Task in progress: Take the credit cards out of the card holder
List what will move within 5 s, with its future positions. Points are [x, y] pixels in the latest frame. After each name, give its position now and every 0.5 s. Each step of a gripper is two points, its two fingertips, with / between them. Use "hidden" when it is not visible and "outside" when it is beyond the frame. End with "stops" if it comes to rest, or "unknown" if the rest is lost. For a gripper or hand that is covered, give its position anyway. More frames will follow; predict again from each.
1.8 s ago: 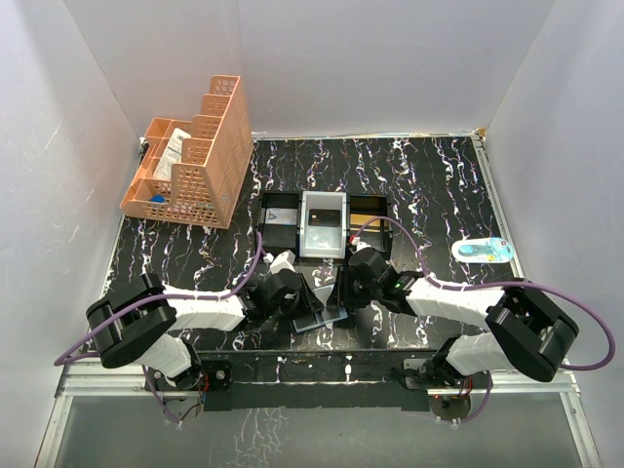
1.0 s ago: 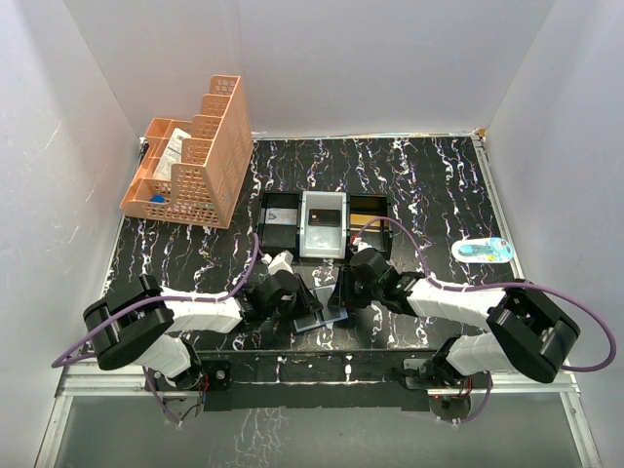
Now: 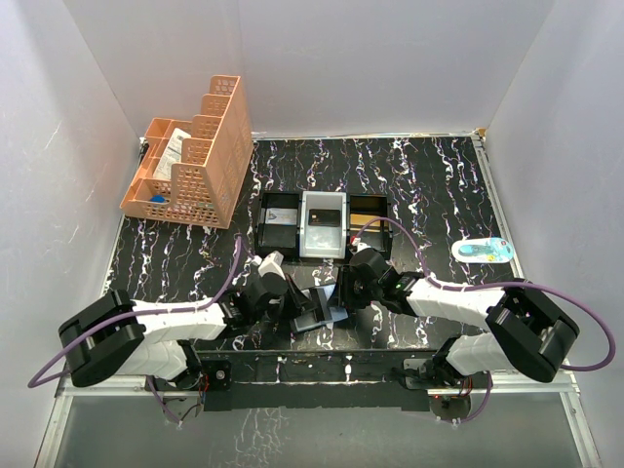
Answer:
black credit card: [316, 304] [314, 306] [313, 306] [313, 306] [312, 305] [309, 302] [306, 295] [301, 283] stops
robot's left gripper: [315, 304]/[315, 304] [314, 305]/[314, 305] [316, 306]/[316, 305] [321, 309]/[321, 308] [319, 308]/[319, 308] [312, 304]/[312, 304] [300, 291]/[300, 291] stops
robot's right gripper: [330, 304]/[335, 304] [318, 293]/[325, 292] [322, 303]/[329, 303] [322, 302]/[329, 302] [322, 302]/[329, 302] [315, 292]/[333, 290] [318, 280]/[341, 279] [318, 280]/[331, 280] [311, 283]/[317, 284] [306, 280]/[307, 281] [306, 279]/[306, 279]

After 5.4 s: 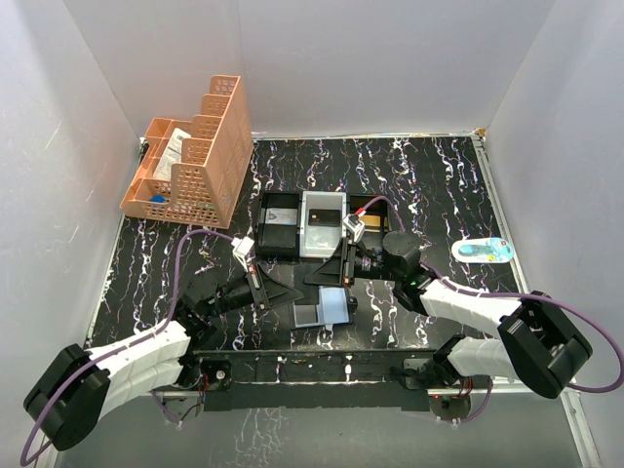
black credit card: [305, 284] [305, 283] [305, 283] [307, 281] [319, 271] [331, 261] [343, 250] [339, 248] hidden hidden hidden
robot's left gripper: [303, 293]/[303, 293] [303, 291]/[303, 291] [303, 291]/[303, 291] [303, 290]/[303, 290] [299, 291]/[300, 291] [265, 269]/[287, 265] [217, 245]/[252, 242] [194, 255]/[229, 247] [184, 253]/[219, 242] stops
robot's right gripper: [306, 279]/[306, 280] [304, 280]/[305, 280] [304, 281]/[304, 281] [303, 282]/[303, 283] [306, 279]/[306, 279] [328, 261]/[328, 261] [340, 249]/[340, 249] [336, 246]/[336, 246] [326, 238]/[326, 238] [321, 216]/[321, 216] [326, 214]/[326, 214]

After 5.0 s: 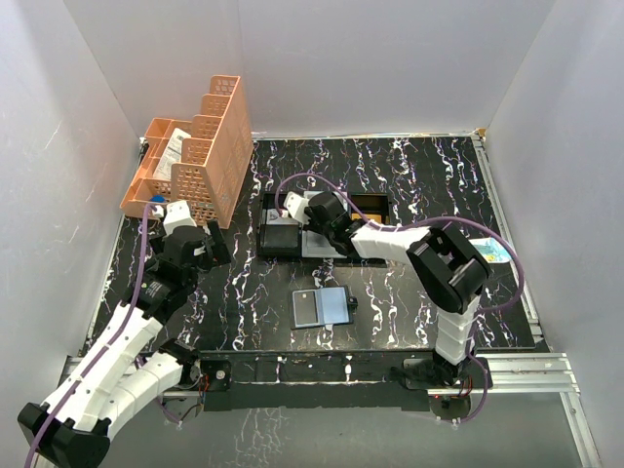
robot's right gripper: [326, 214]/[326, 214] [325, 210]/[325, 210] [325, 210]/[325, 210] [325, 211]/[326, 209] [324, 213]/[326, 207] [321, 215]/[325, 204] [319, 218]/[324, 203] [318, 219]/[324, 202] [316, 221]/[324, 202] [315, 224]/[322, 203] [311, 211]/[322, 190]

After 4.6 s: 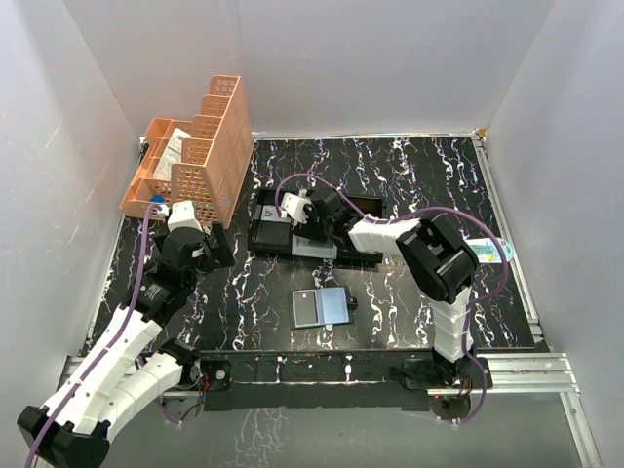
robot's left gripper: [191, 253]/[226, 245] [191, 253]/[226, 246] [193, 253]/[227, 246] [214, 255]/[244, 240] [235, 273]/[260, 257] [241, 273]/[264, 258] [252, 277]/[273, 264] [263, 280]/[278, 273] [284, 304]/[291, 302] [291, 299]/[292, 299] [291, 299]/[292, 299]
robot's right gripper: [315, 225]/[322, 204] [312, 204]/[326, 183] [322, 208]/[353, 200] [319, 232]/[344, 231] [317, 266]/[332, 268] [314, 280]/[325, 281] [312, 293]/[320, 293] [309, 294]/[315, 295] [304, 289]/[309, 291] [304, 291]/[309, 291] [308, 292]/[309, 292]

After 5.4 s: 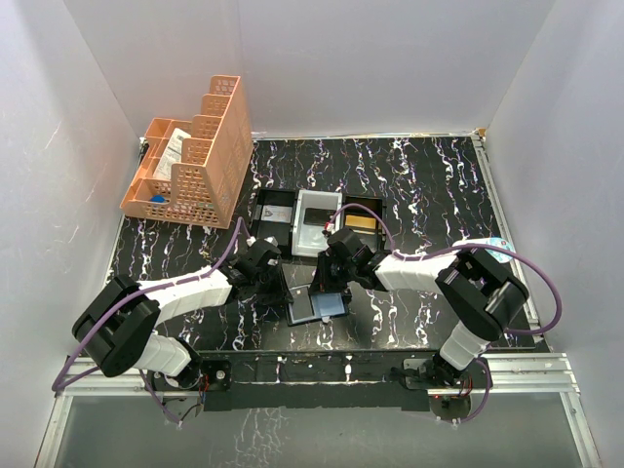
black card holder with blue sleeves: [317, 303] [316, 305] [317, 305] [318, 304] [318, 306] [318, 309] [318, 310] [319, 310] [320, 311] [321, 314] [323, 315]
dark grey credit card: [301, 304] [301, 305] [301, 305] [302, 305] [302, 307] [302, 310] [303, 312] [305, 312] [307, 313] [310, 313] [312, 314]
robot's left gripper: [291, 300]/[292, 299] [291, 300]/[292, 299] [291, 300]/[291, 300] [291, 300]/[291, 300] [287, 299]/[300, 296] [292, 307]/[299, 306] [295, 310]/[302, 308] [293, 315]/[298, 314] stops
robot's right gripper: [309, 292]/[309, 292] [307, 295]/[311, 295] [311, 295]/[311, 295] [312, 293]/[316, 293] [309, 299]/[312, 300] [311, 303]/[313, 303] [311, 306]/[314, 307] [311, 307]/[314, 307] [314, 308]/[314, 308] [319, 310]/[319, 310] [323, 311]/[323, 311]

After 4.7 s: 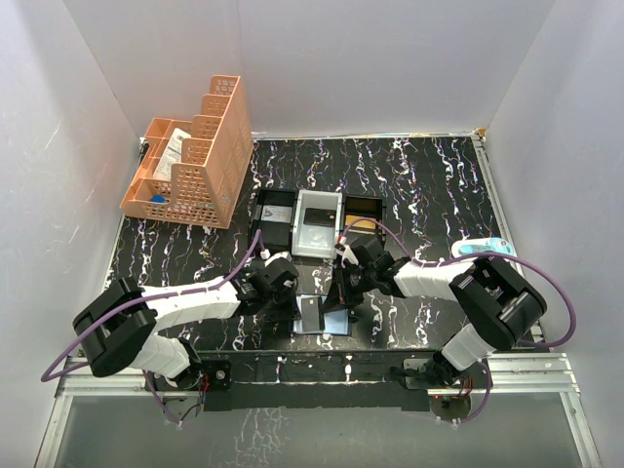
robot's left gripper: [297, 316]/[299, 316] [296, 313]/[301, 313] [307, 315]/[310, 314] [307, 315]/[310, 314] [304, 316]/[307, 315] [306, 316]/[308, 316] [307, 316]/[309, 316] [308, 316]/[310, 316] stops

